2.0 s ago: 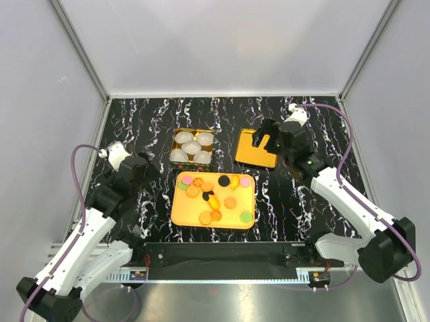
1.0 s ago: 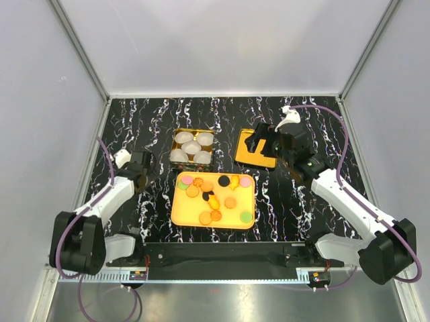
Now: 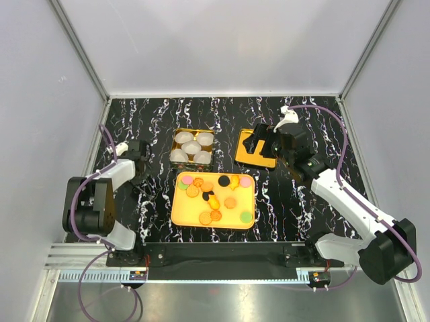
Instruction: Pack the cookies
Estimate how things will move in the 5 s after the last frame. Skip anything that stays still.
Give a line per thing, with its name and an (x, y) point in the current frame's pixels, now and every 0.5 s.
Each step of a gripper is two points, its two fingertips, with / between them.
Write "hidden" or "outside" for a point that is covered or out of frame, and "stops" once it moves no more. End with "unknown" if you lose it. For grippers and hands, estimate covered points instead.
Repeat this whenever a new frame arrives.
metal tongs: (144, 181) (144, 181) (144, 181) (147, 176) (148, 168) (160, 161) (180, 165) (196, 183) (200, 197) (209, 205) (214, 208)
robot's left gripper: (131, 185)/(145, 174) (136, 178)/(148, 169) (134, 179)/(148, 169) (140, 177)/(149, 172) (137, 168)/(149, 163) (151, 158)/(163, 155) (172, 168)/(184, 169) (186, 187)/(196, 190) (188, 201)/(198, 206) (198, 208)/(207, 214) (203, 210)/(212, 216)

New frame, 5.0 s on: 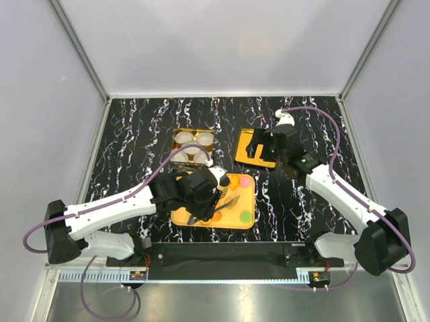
metal tongs: (214, 208) (215, 209) (215, 210) (213, 207) (211, 198) (190, 155) (182, 142) (182, 141) (181, 141) (183, 143) (189, 166)
round orange cookie: (230, 203) (230, 203) (230, 202) (229, 198) (227, 187) (200, 140) (190, 131) hidden hidden hidden (183, 140)
robot's left gripper: (203, 210)/(212, 216) (204, 212)/(213, 218) (205, 213)/(212, 218) (205, 213)/(211, 217) (203, 202)/(210, 206) (184, 157)/(192, 158) (176, 146)/(184, 146) (176, 146)/(183, 146) (174, 146)/(183, 146) (174, 146)/(184, 146) (188, 168)/(197, 171)

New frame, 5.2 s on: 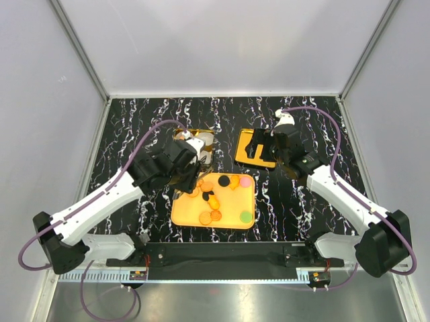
metal tongs: (193, 180) (192, 194) (194, 195) (195, 196) (195, 196) (195, 195) (195, 192) (197, 172) (198, 151) (200, 145) (200, 145)
round orange cookie: (207, 187) (207, 187) (207, 187) (207, 187) (207, 187) (207, 186) (207, 182) (207, 160) (206, 139) stops
robot's left gripper: (186, 182)/(195, 186) (182, 197)/(191, 201) (184, 198)/(194, 203) (184, 199)/(194, 204) (185, 200)/(194, 204) (186, 200)/(193, 203) (186, 197)/(193, 200) (184, 183)/(193, 186) (190, 155)/(199, 157) (192, 149)/(200, 150) (192, 149)/(200, 150)

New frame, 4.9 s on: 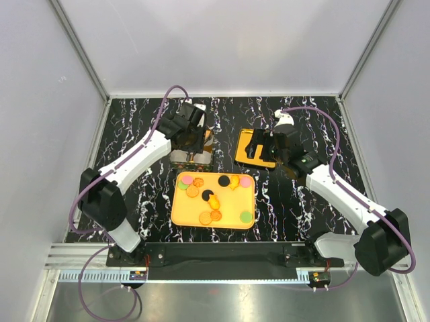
metal tongs: (200, 145) (200, 145) (201, 150) (205, 170) (209, 186) (211, 189) (210, 191) (210, 192) (210, 191) (210, 189) (207, 183)
round black cookie: (224, 180) (224, 180) (224, 180) (224, 180) (224, 180) (224, 180) (224, 180) (224, 180) (223, 180) (222, 180) (220, 173)
robot's left gripper: (192, 148)/(200, 150) (191, 147)/(201, 148) (189, 146)/(199, 148) (196, 177)/(206, 182) (201, 190)/(210, 195) (203, 190)/(212, 194) (201, 192)/(210, 197) (200, 194)/(209, 199) (201, 193)/(210, 198) (202, 192)/(209, 196) (201, 188)/(208, 192)

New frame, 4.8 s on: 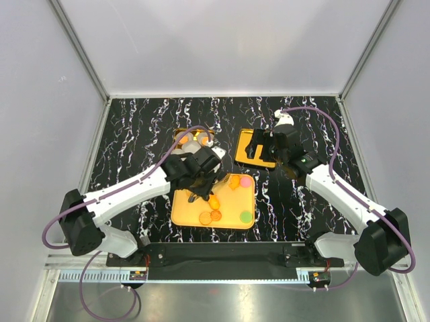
metal tongs: (209, 187) (203, 176) (190, 157) (186, 156) (186, 156) (190, 152) (209, 162) (217, 177) (222, 185) (222, 188) (221, 189)
round black cookie: (222, 176) (216, 166) (198, 143) (193, 144) (192, 147) (192, 148) hidden (192, 148) stops
robot's left gripper: (201, 189)/(208, 193) (196, 177)/(203, 180) (181, 161)/(190, 162) (178, 158)/(186, 159) (177, 157)/(187, 159) (178, 157)/(188, 158) (202, 166)/(212, 170) (213, 185)/(222, 189) (214, 188)/(223, 193) (214, 191)/(223, 195) (212, 192)/(221, 197)

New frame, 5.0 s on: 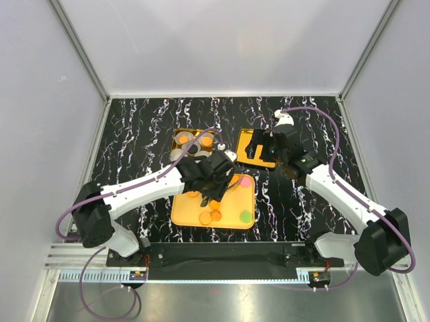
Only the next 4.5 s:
metal tongs: (221, 189) (220, 188) (220, 188) (220, 189) (218, 187) (211, 179) (187, 160) (171, 157) (171, 163) (171, 164)
orange fish-shaped cookie: (234, 181) (233, 181) (233, 181) (233, 181) (231, 179) (225, 167) (195, 144) (178, 144) (179, 152) (179, 154)
robot's left gripper: (212, 192)/(221, 196) (211, 191)/(220, 195) (212, 192)/(220, 196) (213, 193)/(220, 197) (211, 191)/(217, 194) (205, 183)/(212, 186) (179, 163)/(186, 164) (163, 162)/(170, 163) (164, 169)/(171, 170) (163, 170)/(172, 171)

